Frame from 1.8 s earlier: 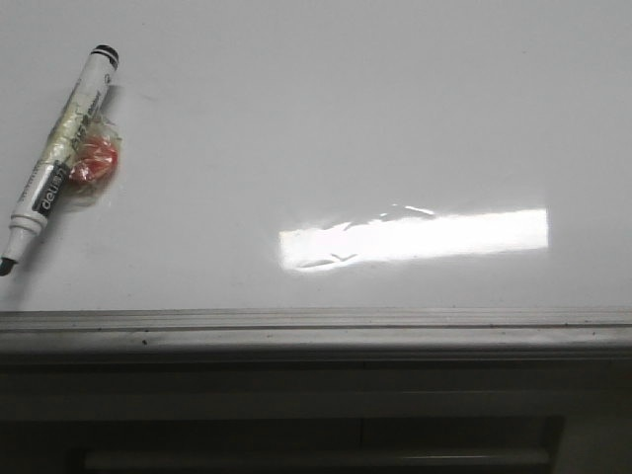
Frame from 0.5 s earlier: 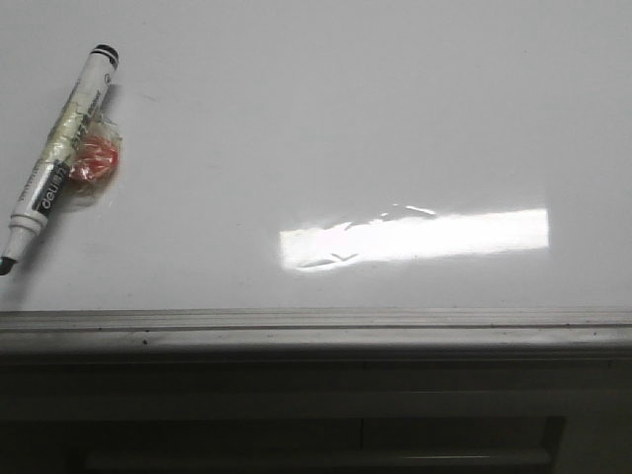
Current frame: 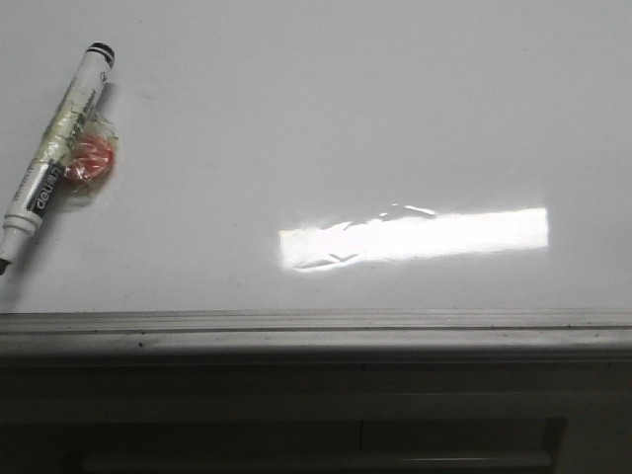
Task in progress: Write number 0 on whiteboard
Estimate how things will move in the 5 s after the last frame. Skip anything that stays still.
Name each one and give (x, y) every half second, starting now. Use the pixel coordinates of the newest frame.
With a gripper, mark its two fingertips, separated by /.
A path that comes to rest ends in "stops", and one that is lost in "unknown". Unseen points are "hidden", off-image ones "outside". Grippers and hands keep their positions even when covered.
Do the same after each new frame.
white marker with taped red magnet: (67, 156) (67, 156) (56, 166) (48, 200) (37, 175) (25, 149) (29, 116) (56, 74) (138, 8) (301, 4) (337, 10)
left gripper: outside outside (38, 198)/(0, 84) (71, 211)/(5, 36) outside outside outside outside outside outside outside
right gripper: outside outside outside outside outside outside (18, 53)/(13, 26) (64, 33)/(45, 5) outside outside outside

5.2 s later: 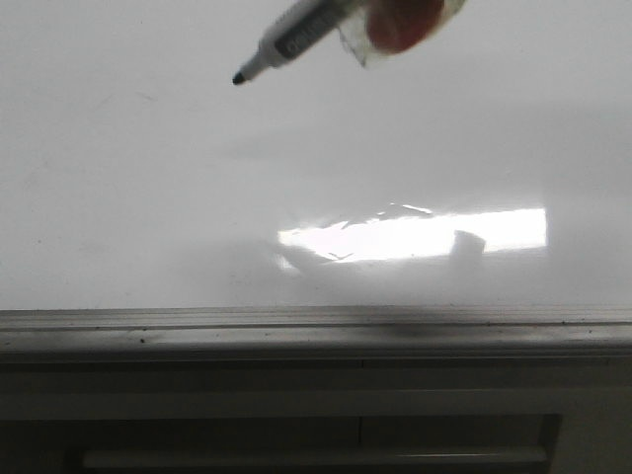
white marker with taped red magnet: (360, 15) (437, 14) (479, 9) (515, 10) (498, 17) (461, 36) (459, 100) (555, 130) hidden hidden (79, 6)
right gripper: outside outside outside outside outside (454, 41)/(441, 15) (483, 107)/(471, 77) (595, 140)/(582, 108) outside outside outside

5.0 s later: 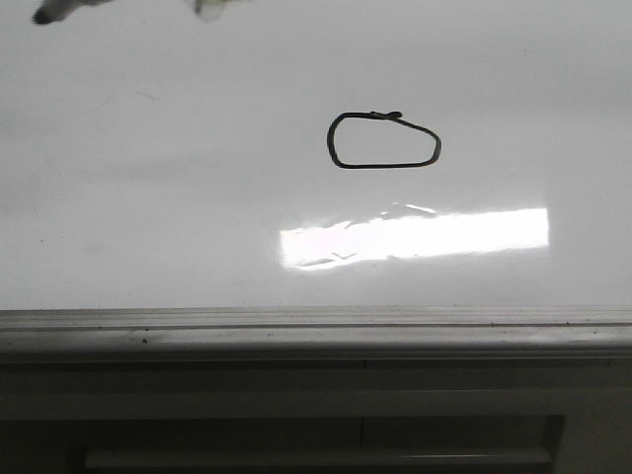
white marker with taped red magnet: (79, 6) hidden hidden hidden (151, 22) (175, 34) (187, 102) (188, 137) stops
left gripper: outside outside outside outside (163, 138)/(104, 28) (187, 145)/(153, 45) (207, 140)/(171, 35) (203, 112)/(160, 21) (146, 25)/(99, 0) outside outside

